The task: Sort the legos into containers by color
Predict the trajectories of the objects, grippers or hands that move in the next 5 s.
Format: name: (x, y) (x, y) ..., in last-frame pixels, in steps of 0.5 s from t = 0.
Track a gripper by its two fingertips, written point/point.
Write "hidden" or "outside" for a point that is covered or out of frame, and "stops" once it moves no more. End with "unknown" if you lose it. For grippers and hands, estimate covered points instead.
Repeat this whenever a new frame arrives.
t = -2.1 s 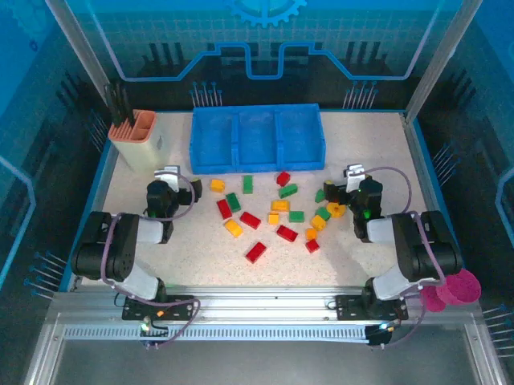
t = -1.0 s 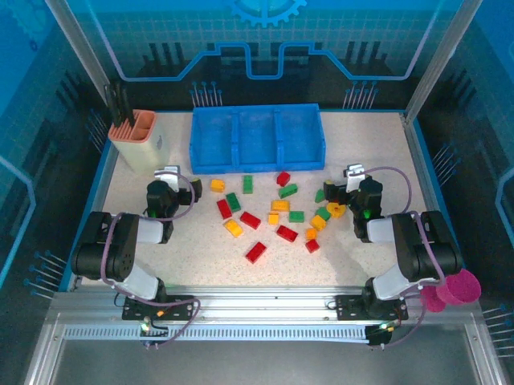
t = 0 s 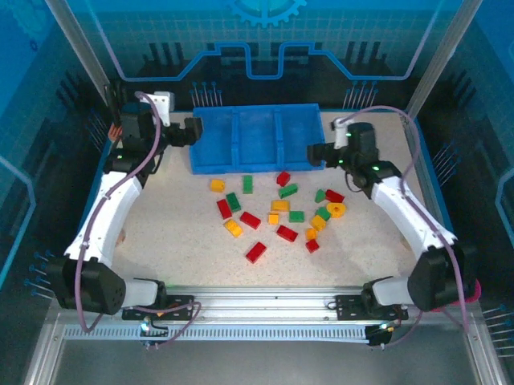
long green brick: (288, 191) (288, 191) (288, 191) (289, 191) (293, 190) hidden hidden (293, 136) stops
robot's left gripper: (166, 119)/(196, 121) (176, 139)/(204, 141) (177, 145)/(205, 147) (177, 145)/(205, 148) (178, 146)/(205, 148) (177, 147)/(205, 150) (171, 144)/(201, 148) (172, 145)/(201, 149) (172, 148)/(201, 152) (176, 149)/(205, 154) (177, 151)/(206, 155)
robot's right gripper: (313, 149)/(341, 145) (278, 192)/(303, 187) (276, 191)/(299, 185) (281, 194)/(298, 187) (290, 187)/(305, 181) (296, 126)/(311, 122) (287, 129)/(302, 126) (286, 129)/(303, 125) (300, 144)/(321, 140) (322, 192)/(344, 189) (325, 200)/(347, 196)

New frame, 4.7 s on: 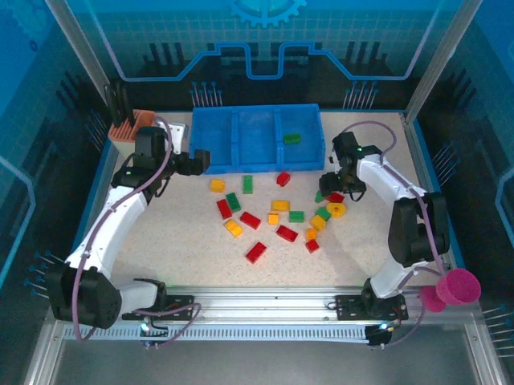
long red brick: (334, 197) (336, 196) (337, 196) (320, 182) (274, 148) hidden hidden hidden (259, 148) stops
robot's right gripper: (327, 193)/(350, 190) (326, 198)/(346, 193) (329, 198)/(341, 195) (322, 176)/(330, 173) (262, 136)/(270, 132) (249, 144)/(257, 139) (250, 149)/(259, 144) (302, 170)/(322, 165) (331, 208)/(357, 216) (324, 200)/(348, 208) (327, 205)/(346, 210)

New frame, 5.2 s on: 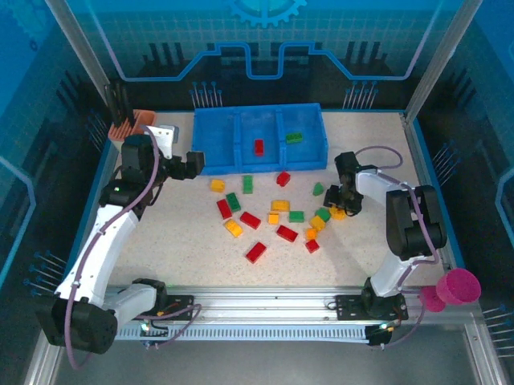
round yellow lego piece: (337, 212) (327, 192) (272, 172) (270, 188) (271, 188) (271, 188) (271, 188) (271, 190) (271, 190) hidden hidden
robot's left gripper: (170, 150)/(199, 154) (168, 149)/(198, 154) (163, 150)/(194, 154) (160, 150)/(191, 155) (162, 152)/(193, 157) (162, 155)/(193, 160) (162, 156)/(193, 161) (162, 157)/(193, 162) (162, 159)/(193, 164) stops
robot's right gripper: (330, 206)/(346, 210) (319, 187)/(334, 189) (254, 131)/(266, 126) (239, 144)/(250, 138) (262, 179)/(281, 169) (255, 186)/(277, 177) (259, 188)/(277, 178) (262, 199)/(277, 187) (260, 197)/(273, 187) (259, 191)/(272, 182) (226, 145)/(239, 135)

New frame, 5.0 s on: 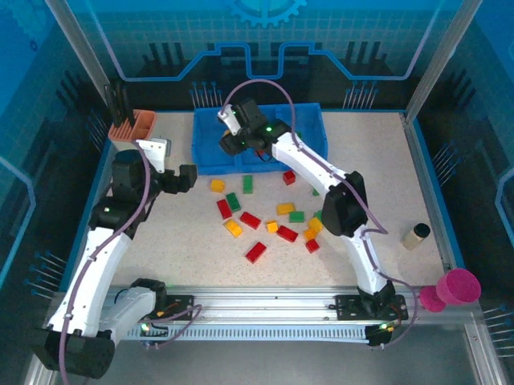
short yellow brick: (217, 185) (217, 185) (217, 185) (217, 185) hidden hidden (217, 185) (218, 188) (217, 170) (215, 146) (218, 150)
robot's left gripper: (160, 161)/(191, 166) (162, 162)/(193, 167) (164, 163)/(194, 168) (165, 165)/(195, 169) (187, 178)/(215, 183) (202, 183)/(228, 185) (211, 183)/(230, 183) (214, 185)/(225, 185) (216, 128)/(227, 129) (209, 142)/(220, 142) (208, 146)/(223, 146)
robot's right gripper: (225, 145)/(238, 134) (206, 147)/(215, 134) (211, 156)/(216, 140) (207, 150)/(215, 126) (248, 115)/(272, 90) (304, 144)/(335, 126) (313, 151)/(344, 137) (321, 149)/(353, 136) (319, 158)/(349, 147) (315, 169)/(344, 160) (299, 185)/(323, 178)

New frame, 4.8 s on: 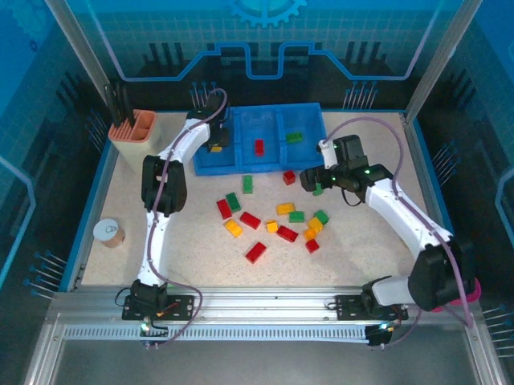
small red brick: (289, 177) (289, 177) (289, 177) hidden hidden (256, 147) (255, 150) (254, 154) hidden hidden hidden
robot's left gripper: (209, 143)/(221, 143) (207, 141)/(225, 142) (200, 116)/(223, 116) (194, 101)/(220, 101) (187, 129)/(214, 130) (177, 146)/(205, 148) (181, 148)/(210, 150) (179, 151)/(208, 152) (167, 155)/(198, 156) (165, 160)/(196, 161) (165, 162)/(196, 163)
robot's right gripper: (305, 177)/(332, 169) (291, 184)/(313, 177) (279, 179)/(299, 170) (281, 182)/(289, 178) (269, 144)/(277, 140) (253, 141)/(259, 138) (249, 142)/(257, 139) (246, 145)/(258, 142) (239, 163)/(256, 161) (242, 179)/(257, 177) (243, 182)/(251, 180)

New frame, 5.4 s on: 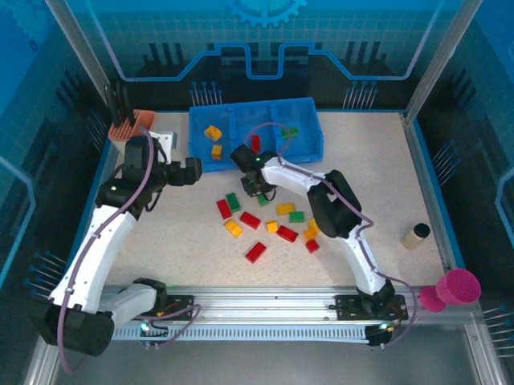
long green brick: (262, 197) (290, 160) (298, 138) (300, 143) stops
robot's left gripper: (165, 162)/(196, 163) (165, 163)/(196, 164) (161, 159)/(193, 161) (161, 156)/(193, 157) (162, 156)/(194, 157) (164, 155)/(195, 157) (163, 156)/(194, 157) (163, 157)/(194, 158) (162, 152)/(194, 153) stops
robot's right gripper: (255, 191)/(262, 189) (288, 146)/(295, 144) (294, 130)/(301, 128) (292, 134)/(303, 132) (297, 139)/(309, 137) (310, 184)/(326, 183) (311, 185)/(326, 186) (314, 189)/(322, 190) (308, 154)/(315, 153) (291, 137)/(298, 136) (288, 144)/(299, 142)

